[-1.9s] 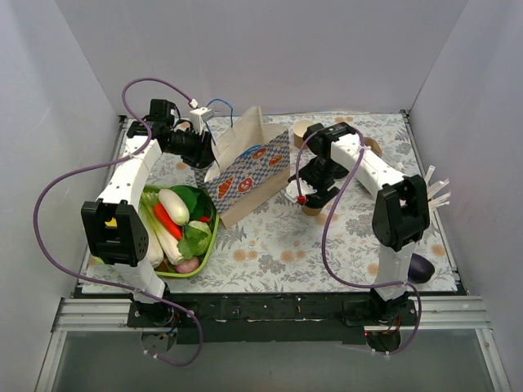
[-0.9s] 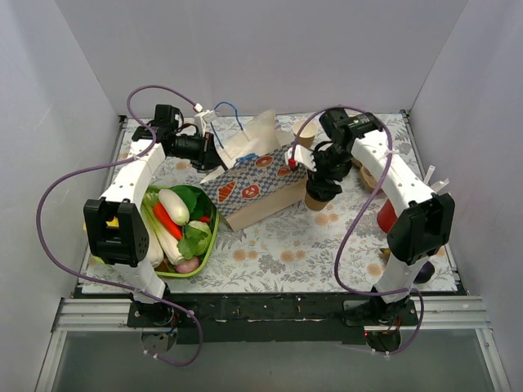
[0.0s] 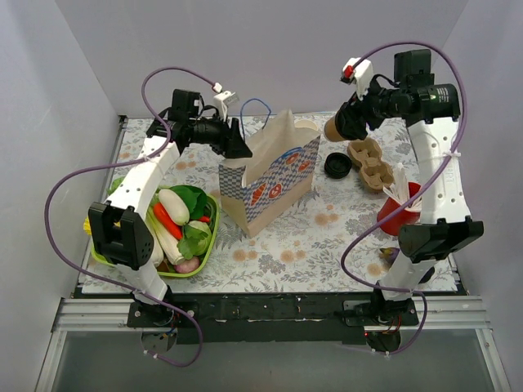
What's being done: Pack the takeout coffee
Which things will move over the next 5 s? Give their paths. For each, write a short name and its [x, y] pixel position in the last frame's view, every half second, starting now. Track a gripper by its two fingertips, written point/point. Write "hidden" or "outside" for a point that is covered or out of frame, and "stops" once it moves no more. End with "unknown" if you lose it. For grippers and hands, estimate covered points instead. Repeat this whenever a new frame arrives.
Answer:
checkered paper bag with blue handles: [268, 174] [268, 179] [269, 182] [272, 185] [283, 193] [286, 198] [286, 200] [287, 199] [288, 196] stops
brown coffee cup with black lid: [340, 127] [281, 118] [283, 144] [287, 173] [297, 205] hidden hidden hidden hidden hidden hidden
robot's left gripper: [245, 149]/[253, 154] [257, 142]/[259, 143] [257, 143]/[258, 143] [265, 145]/[270, 150] [262, 149]/[269, 160] [261, 139]/[270, 155] [258, 136]/[267, 151] [257, 140]/[266, 155] [250, 143]/[263, 152] [250, 147]/[263, 154] [249, 148]/[261, 154]
robot's right gripper: [343, 129]/[357, 109] [291, 126]/[299, 99] [291, 142]/[296, 114] [296, 178]/[296, 151] [304, 211]/[301, 185] [303, 210]/[301, 184] [304, 199]/[305, 174] [310, 206]/[310, 181] [306, 201]/[306, 176] [309, 200]/[308, 177] [306, 203]/[304, 179]

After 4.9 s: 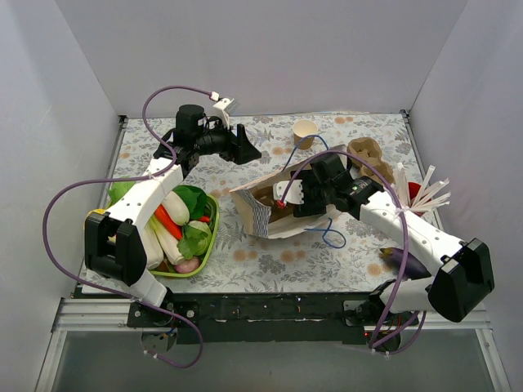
checkered paper bag with blue handles: [288, 194] [288, 193] [287, 191] [282, 183] [278, 181] [278, 181] [283, 183] stops
robot's left gripper: [249, 148]/[261, 154] [249, 148]/[261, 154] [250, 150]/[262, 155] [250, 152]/[261, 157] [247, 151]/[259, 156] [244, 148]/[256, 153] [243, 148]/[255, 154] [243, 145]/[255, 152] [240, 140]/[253, 148] [225, 121]/[245, 129] [215, 83]/[240, 92]
robot's right gripper: [306, 203]/[305, 179] [306, 203]/[304, 180] [307, 202]/[305, 179] [305, 202]/[302, 180] [301, 194]/[295, 174] [303, 193]/[297, 173] [304, 197]/[299, 172] [300, 186]/[299, 158] [299, 149]/[311, 120] [331, 112]/[362, 96] [351, 108]/[383, 94]

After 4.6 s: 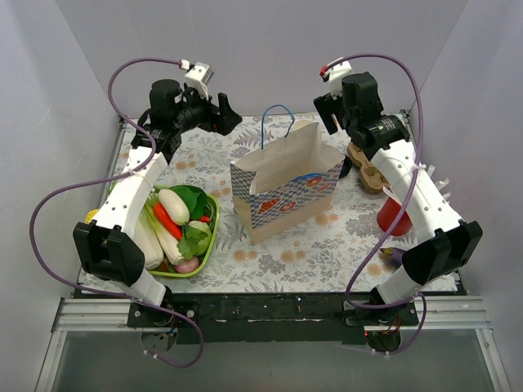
white wrapped straw: hidden hidden hidden [402, 188] [402, 188] [402, 188] [398, 168] [380, 111] [335, 125] hidden hidden
robot's left gripper: [220, 109]/[242, 118] [215, 84]/[240, 93] [218, 108]/[241, 115] [214, 110]/[238, 117] [212, 111]/[236, 120] [214, 112]/[238, 121] [216, 111]/[239, 120] [219, 107]/[242, 115] [218, 109]/[241, 117] [215, 112]/[239, 121] [212, 112]/[237, 119]
robot's right gripper: [335, 116]/[365, 100] [365, 114]/[397, 100] [391, 159]/[418, 142] [377, 190]/[386, 177] [378, 198]/[384, 189] [383, 185]/[383, 185] [387, 134]/[387, 134] [386, 85]/[386, 85] [353, 89]/[353, 89] [269, 138]/[280, 114] [323, 106]/[353, 94]

